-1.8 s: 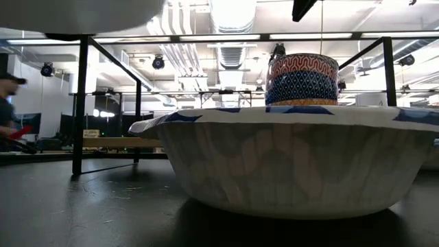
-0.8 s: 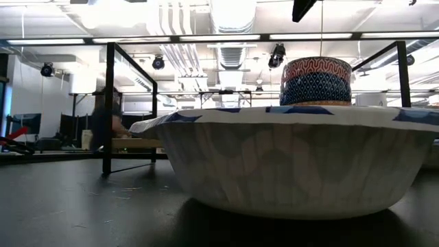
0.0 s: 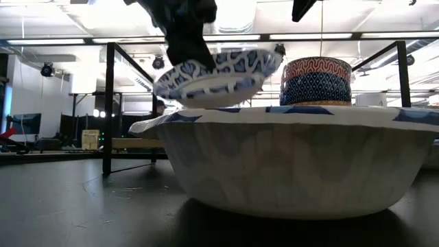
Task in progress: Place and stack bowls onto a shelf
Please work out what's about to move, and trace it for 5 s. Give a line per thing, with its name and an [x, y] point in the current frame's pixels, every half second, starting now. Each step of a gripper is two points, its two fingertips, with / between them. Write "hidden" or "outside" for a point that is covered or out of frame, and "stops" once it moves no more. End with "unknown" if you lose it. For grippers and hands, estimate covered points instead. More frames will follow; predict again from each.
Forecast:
blue-patterned paper bowl: [218, 78] [216, 100] hidden hidden hidden hidden hidden hidden hidden hidden hidden
blue-patterned paper bowl: [295, 159] [295, 159] [295, 159] [295, 159] [295, 159] [295, 159] [295, 159] [296, 158] [317, 153] [342, 152] [308, 126]
left gripper: [212, 71]/[215, 68] [211, 91]/[214, 88] [210, 91]/[213, 86] [208, 86]/[211, 78] [201, 61]/[203, 46] [164, 30]/[178, 17] outside outside outside outside outside
right gripper: [293, 20]/[298, 22] [290, 31]/[295, 33] [293, 33]/[298, 35] [297, 33]/[302, 34] [312, 28]/[318, 29] [341, 32]/[347, 33] [361, 63]/[371, 64] [362, 104]/[374, 105] [361, 115]/[373, 118] [363, 102]/[372, 104] [330, 82]/[336, 83]

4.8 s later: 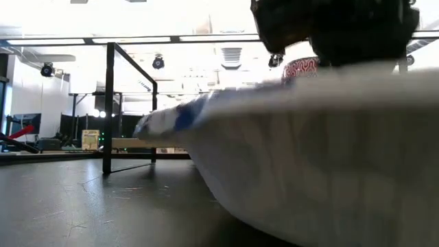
blue-patterned paper bowl: [340, 158] [262, 77] [215, 46] [215, 89] [213, 101] [211, 107] [209, 113] [206, 119] stops
left gripper: outside outside outside outside outside outside outside [155, 3]/[159, 1] [182, 64]/[188, 56] [189, 123]/[197, 117] [194, 137]/[202, 133]
right gripper: [357, 99]/[364, 102] [291, 55]/[295, 54] [247, 44]/[249, 42] [235, 85]/[239, 83] [226, 92]/[230, 91] [236, 83]/[241, 83] [245, 74]/[251, 76] [254, 64]/[261, 69] [268, 50]/[275, 56] [268, 54]/[275, 59] [269, 54]/[275, 60]

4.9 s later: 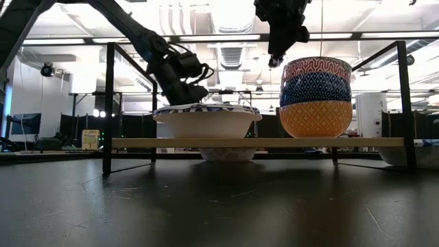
blue-patterned paper bowl: [228, 150] [227, 142] [226, 134] [226, 126] [234, 93] [240, 82] [241, 80] [242, 75] [243, 71] [245, 69] [248, 66]
left gripper: [194, 139]/[202, 134] [194, 133]/[201, 129] [194, 128]/[199, 125] [194, 122]/[197, 120] [204, 101]/[206, 98] [211, 91]/[213, 88] [211, 91]/[213, 88] [212, 87]/[215, 83] [213, 81]/[215, 76] [211, 73]/[214, 65] [209, 65]/[212, 55]
right gripper: [269, 54]/[275, 60] [268, 55]/[274, 60] [267, 55]/[274, 61] [266, 56]/[273, 61] [258, 57]/[268, 63] [254, 54]/[263, 60] [255, 55]/[263, 59] [255, 59]/[261, 61] [255, 62]/[261, 63] stops

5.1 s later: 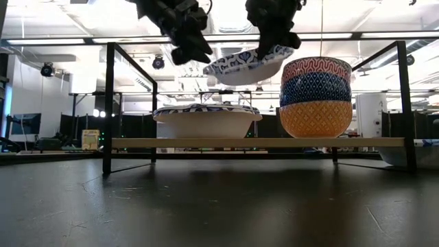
blue-patterned paper bowl: [209, 124] [209, 124] [209, 124] [209, 124] [209, 124] [209, 124] [209, 124] [209, 124] [203, 124] [184, 123] [184, 123]
blue-patterned paper bowl: [206, 119] [206, 119] [206, 119] [206, 119] [206, 119] [206, 119] [206, 119] [206, 119] [200, 119] [182, 118] [182, 118]
blue-patterned paper bowl: [248, 66] [224, 71] [210, 93] [208, 98] [207, 113] [207, 113] [207, 113] [207, 113] [201, 113] [184, 112] [184, 112]
wooden shelf with black frame: [259, 125] [259, 125] [259, 125] [259, 125] [259, 125] [259, 125] [259, 125] [259, 125] [252, 125] [229, 124] [229, 124]
stack of colorful ceramic bowls: [316, 97] [316, 97] [316, 97] [316, 97] [316, 97] [316, 97] [316, 97] [316, 97] [311, 97] [294, 97] [294, 97]
left gripper: [209, 63]/[212, 53] [187, 59]/[196, 51] [177, 54]/[180, 45] [162, 30]/[166, 22] [153, 30]/[156, 21] [149, 55]/[152, 47] [143, 48]/[146, 38] [144, 36]/[146, 27] stops
right gripper: [259, 60]/[262, 60] [233, 63]/[236, 62] [221, 86]/[224, 84] [219, 85]/[223, 84] [231, 72]/[238, 77] [278, 60]/[284, 62] [305, 58]/[310, 58] [342, 72]/[347, 72] [347, 85]/[353, 85] [339, 87]/[344, 86] [357, 81]/[363, 81]

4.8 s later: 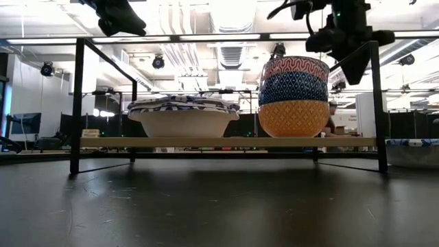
blue-patterned paper bowl: [420, 154] [420, 154] [420, 154] [420, 154] [420, 154] [420, 154] [418, 150] [395, 112] [368, 78] [332, 51] [291, 25]
left gripper: [145, 35]/[147, 25] [142, 36]/[144, 27] [142, 37]/[144, 27] [141, 37]/[144, 26] [141, 37]/[143, 26] [140, 36]/[143, 25] [141, 36]/[143, 26] [141, 37]/[144, 27] [143, 36]/[146, 26] [145, 33]/[147, 23] [136, 19]/[145, 6]
right gripper: [350, 84]/[357, 84] [366, 75]/[372, 76] outside outside outside outside outside outside [372, 74]/[377, 69] [335, 44]/[339, 40] outside

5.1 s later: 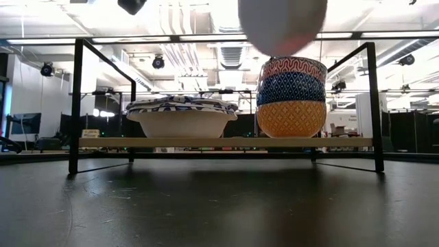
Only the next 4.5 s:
blue-patterned paper bowl: [283, 19] [219, 0] [195, 0] [184, 0] [182, 0] [179, 6] [189, 33] [187, 54] [186, 74] [185, 91]
left gripper: [134, 15]/[145, 2] outside outside outside outside outside outside outside outside [165, 86]/[166, 78]

